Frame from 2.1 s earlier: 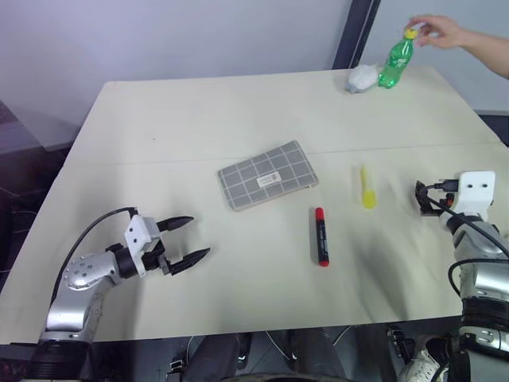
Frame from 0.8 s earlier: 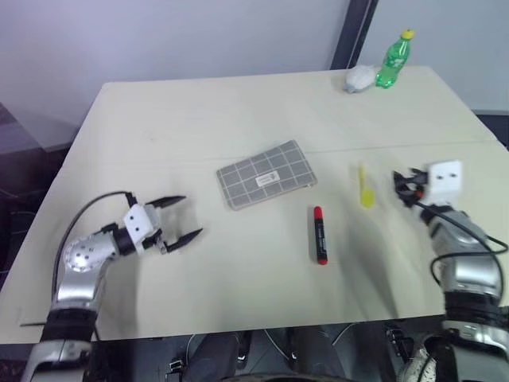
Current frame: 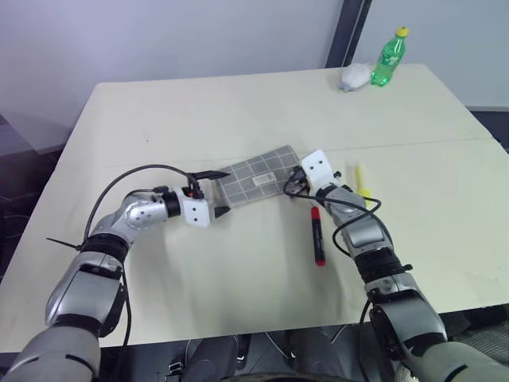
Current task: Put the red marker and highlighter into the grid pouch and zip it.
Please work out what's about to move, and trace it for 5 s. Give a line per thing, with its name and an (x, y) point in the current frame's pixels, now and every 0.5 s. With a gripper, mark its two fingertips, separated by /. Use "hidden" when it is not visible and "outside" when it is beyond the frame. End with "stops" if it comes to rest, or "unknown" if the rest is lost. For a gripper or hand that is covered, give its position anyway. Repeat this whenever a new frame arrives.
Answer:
gray grid zipper pouch: (261, 177) (260, 172) (262, 169) (266, 168) (270, 159) (272, 150) (273, 154) (278, 169) (279, 169) (273, 162) (265, 172)
left gripper: (231, 174)/(231, 208) (241, 185)/(238, 190) (240, 183)/(237, 189) (244, 178)/(240, 185) (244, 167)/(240, 174) (242, 158)/(239, 166) (245, 164)/(242, 171) (254, 176)/(250, 184) (255, 176)/(251, 184) (248, 169)/(244, 177) (237, 180)/(235, 187)
right gripper: (293, 180)/(298, 171) (292, 181)/(297, 174) (297, 184)/(325, 169) (297, 188)/(325, 174) (297, 178)/(326, 166) (300, 166)/(328, 159) (296, 168)/(302, 166) (267, 184)/(272, 181) (243, 190)/(247, 187) (282, 189)/(308, 162) (313, 221)/(341, 204)

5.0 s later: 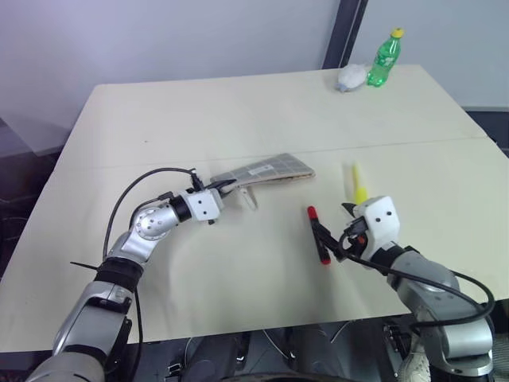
gray grid zipper pouch: (265, 172) (267, 175) (270, 178) (271, 176) (277, 182) (284, 187) (282, 176) (270, 176) (269, 176) (268, 175) (277, 184)
red and black marker: (320, 236) (320, 236) (320, 236) (320, 236) (320, 236) (320, 236) (320, 236) (320, 236) (317, 217) (315, 199) hidden
yellow highlighter: (363, 185) (360, 180) (356, 171) (331, 185) (305, 191) (280, 190) (282, 180) hidden hidden hidden hidden
left gripper: (237, 180)/(235, 187) (239, 183)/(237, 189) (242, 187)/(240, 193) (243, 185)/(241, 192) (250, 187)/(247, 194) (257, 189)/(254, 195) (245, 181)/(242, 188) (236, 171)/(235, 179) (237, 174)/(235, 182) (237, 177)/(235, 185) (252, 181)/(249, 189)
right gripper: (313, 221)/(341, 204) (342, 189)/(369, 179) (352, 179)/(366, 171) (334, 192)/(339, 181) (311, 197)/(315, 187) (287, 196)/(295, 182) (295, 198)/(312, 166) (308, 236)/(335, 221) (314, 222)/(332, 210) (320, 207)/(328, 198) (299, 201)/(304, 193)

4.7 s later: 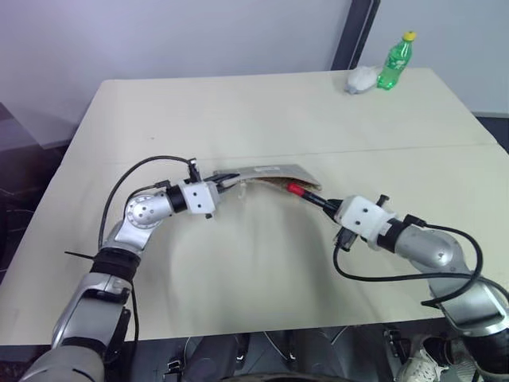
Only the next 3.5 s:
gray grid zipper pouch: (269, 177) (282, 189) (287, 191) (303, 191) (309, 192) (301, 193) (290, 194) (285, 197)
red and black marker: (315, 200) hidden hidden (296, 185) (297, 184) hidden hidden hidden
left gripper: (240, 174)/(238, 182) (259, 186)/(256, 193) (264, 185)/(262, 194) (272, 182)/(270, 191) (275, 183)/(271, 191) (271, 188)/(266, 196) (255, 184)/(255, 205) (224, 169)/(236, 195)
right gripper: (322, 208)/(328, 199) (284, 196)/(288, 189) (274, 197)/(281, 187) (267, 228)/(281, 206) (277, 224)/(292, 207) (302, 218)/(309, 210) (327, 225)/(341, 212) (337, 238)/(356, 212)

